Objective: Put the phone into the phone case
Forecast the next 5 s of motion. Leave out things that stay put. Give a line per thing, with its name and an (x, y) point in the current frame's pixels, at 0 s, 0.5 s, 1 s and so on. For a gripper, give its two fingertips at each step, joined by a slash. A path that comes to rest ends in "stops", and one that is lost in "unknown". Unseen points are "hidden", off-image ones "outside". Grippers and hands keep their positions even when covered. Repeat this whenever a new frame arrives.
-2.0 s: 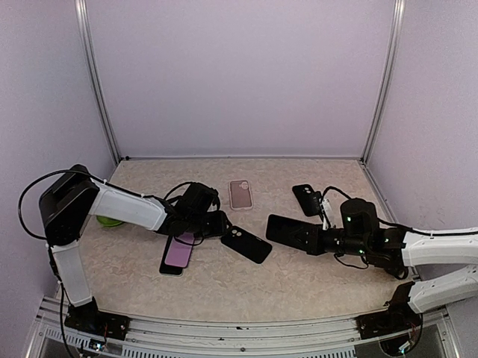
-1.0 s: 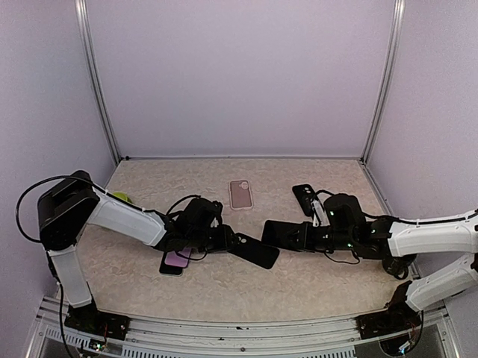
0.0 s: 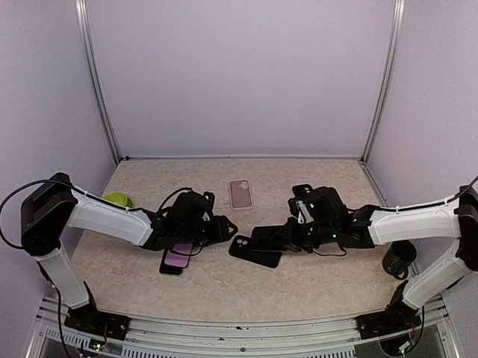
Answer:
black phone with purple edge: (274, 238) (267, 243) (261, 242) (260, 242) (255, 243) (254, 243) stops
robot's left gripper: (222, 234)/(237, 230) (221, 237)/(235, 232) (225, 242)/(238, 238) (227, 244)/(240, 240) (229, 249)/(242, 244) (230, 249)/(243, 244) (229, 248)/(242, 243) (230, 245)/(242, 240) (228, 245)/(240, 240) (226, 245)/(238, 240) (231, 248)/(242, 244)
robot's right gripper: (271, 240)/(272, 241) (264, 245)/(265, 246) (261, 243)/(262, 245) (261, 241)/(262, 242) (259, 244)/(260, 245) (257, 245)/(258, 246) (254, 245)/(255, 246) stops

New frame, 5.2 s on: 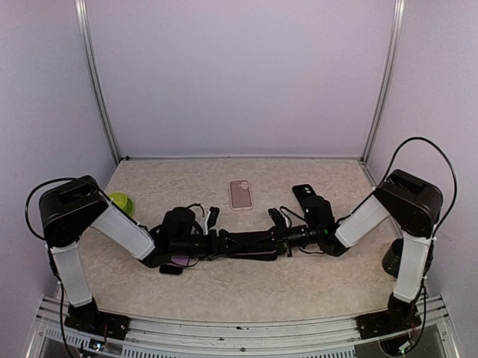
robot's left gripper: (233, 249)/(243, 244) (237, 248)/(244, 243) (239, 250)/(243, 246) (239, 249)/(242, 247) (241, 247)/(242, 245) (240, 247)/(241, 246) (238, 247)/(239, 246) (235, 242)/(236, 240) (232, 245)/(233, 244) (235, 244)/(236, 244) (236, 249)/(236, 251)
robot's right gripper: (253, 245)/(253, 246) (253, 245)/(253, 246) (254, 247)/(254, 248) (254, 248)/(254, 248) (255, 247)/(255, 250) (255, 248)/(255, 251) (257, 248)/(258, 251) (269, 242)/(271, 245) (280, 235)/(283, 238) (282, 240)/(283, 243) (279, 248)/(276, 248)

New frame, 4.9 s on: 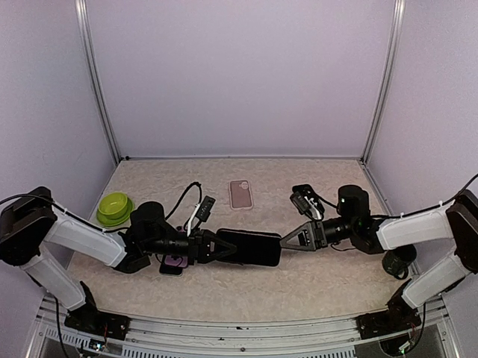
black phone with purple edge: (248, 247) (249, 252) (249, 249) (250, 241) (241, 235) (238, 231) (238, 230) (238, 231) (240, 226) (232, 233) (236, 235)
black phone case: (248, 248) (249, 252) (249, 249) (250, 242) (241, 236) (238, 232) (238, 230) (238, 232) (240, 226) (232, 234) (236, 236)
robot's left gripper: (236, 248)/(236, 249) (235, 252)/(235, 254) (235, 248)/(235, 251) (236, 241)/(237, 242) (230, 236)/(230, 237) (226, 233)/(227, 234) (225, 233)/(225, 234) (225, 234)/(225, 234) (227, 229)/(228, 229) (221, 235)/(223, 235) (225, 237)/(226, 238)
robot's right gripper: (280, 245)/(278, 245) (278, 249)/(276, 249) (277, 245)/(276, 244) (278, 233)/(278, 232) (279, 240)/(281, 234) (273, 243)/(275, 239) (270, 240)/(269, 238) (268, 241)/(268, 241) (268, 235)/(269, 235) (278, 224)/(279, 224) (269, 231)/(275, 229)

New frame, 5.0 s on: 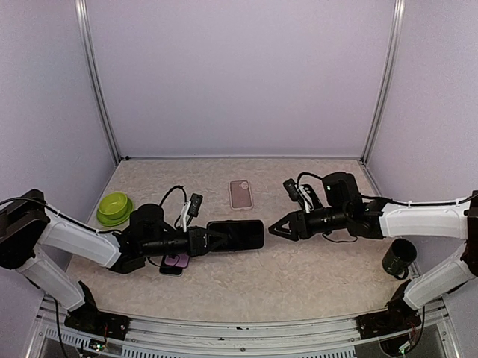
black phone with purple edge: (235, 235) (240, 236) (240, 240) (240, 245) (243, 252) (246, 258) (248, 264) (250, 258) (250, 242) (247, 233) (243, 234)
black phone case: (235, 236) (240, 237) (240, 241) (240, 246) (243, 252) (246, 259) (248, 264) (250, 259) (250, 243) (247, 233) (243, 234)
robot's left gripper: (225, 237)/(226, 238) (228, 238)/(229, 239) (230, 240)/(232, 240) (229, 247)/(231, 247) (231, 255)/(233, 256) (233, 258)/(234, 259) (235, 263)/(235, 264) (239, 253)/(242, 255) (235, 236)/(236, 235) (234, 230)/(233, 228) (233, 228)/(232, 226)
robot's right gripper: (269, 231)/(276, 228) (266, 233)/(269, 230) (273, 235)/(273, 235) (271, 235)/(275, 232) (269, 244)/(274, 239) (266, 251)/(268, 247) (263, 264)/(263, 262) (265, 259)/(266, 258) (265, 242)/(265, 241) (263, 236)/(264, 236) (256, 239)/(257, 239)

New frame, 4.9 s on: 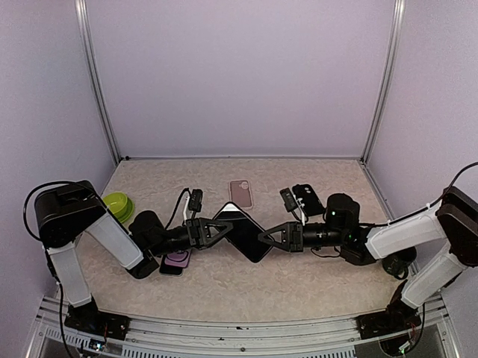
black phone with purple edge: (243, 232) (240, 239) (238, 254) (239, 264) (240, 264) (243, 262) (244, 260) (242, 258) (240, 255) (240, 253) (240, 251)
black phone case: (243, 233) (240, 240) (238, 255) (239, 265) (240, 265) (243, 263) (244, 261) (242, 259) (240, 256) (240, 254) (240, 252)
robot's left gripper: (233, 228)/(232, 226) (231, 227)/(231, 227) (231, 246)/(232, 246) (234, 256)/(235, 257) (236, 255)/(236, 255) (237, 254)/(237, 255) (240, 251)/(240, 252) (233, 250)/(234, 251) (232, 248)/(233, 248) (234, 245)/(236, 245) (233, 244)/(235, 243)
robot's right gripper: (258, 238)/(259, 238) (253, 241)/(254, 240) (253, 246)/(255, 242) (250, 250)/(252, 247) (248, 251)/(248, 251) (252, 251)/(252, 250) (256, 248)/(256, 247) (262, 249)/(263, 245) (242, 253)/(258, 237) (228, 262)/(248, 242) (225, 256)/(247, 238)

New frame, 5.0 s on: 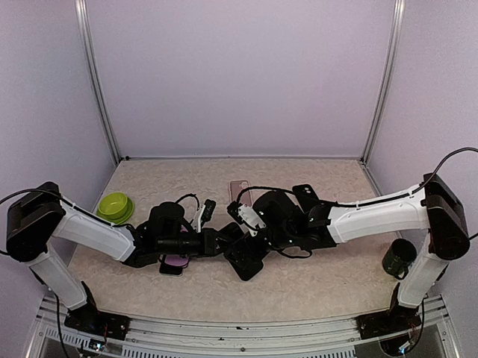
black phone with purple edge: (240, 251) (240, 250) (239, 249) (239, 249) (241, 249) (241, 250) (241, 251) (240, 252) (243, 261) (244, 254) (245, 228)
black phone case: (240, 252) (240, 251) (239, 250) (239, 250) (241, 250) (241, 251) (241, 252) (240, 253) (243, 261) (244, 254) (245, 228)
robot's left gripper: (233, 244)/(235, 243) (232, 243)/(234, 242) (231, 242)/(234, 241) (230, 241)/(234, 239) (226, 237)/(231, 235) (224, 235)/(226, 235) (225, 228)/(226, 227) (228, 235)/(229, 235) (233, 242)/(233, 243) (230, 233)/(234, 238) (228, 228)/(232, 232)
robot's right gripper: (225, 257)/(247, 238) (225, 259)/(247, 241) (227, 257)/(244, 243) (227, 256)/(245, 242) (230, 255)/(248, 242) (230, 254)/(249, 243) (239, 250)/(261, 236) (247, 245)/(258, 232) (246, 252)/(249, 245) (249, 246)/(249, 246) (255, 207)/(255, 207)

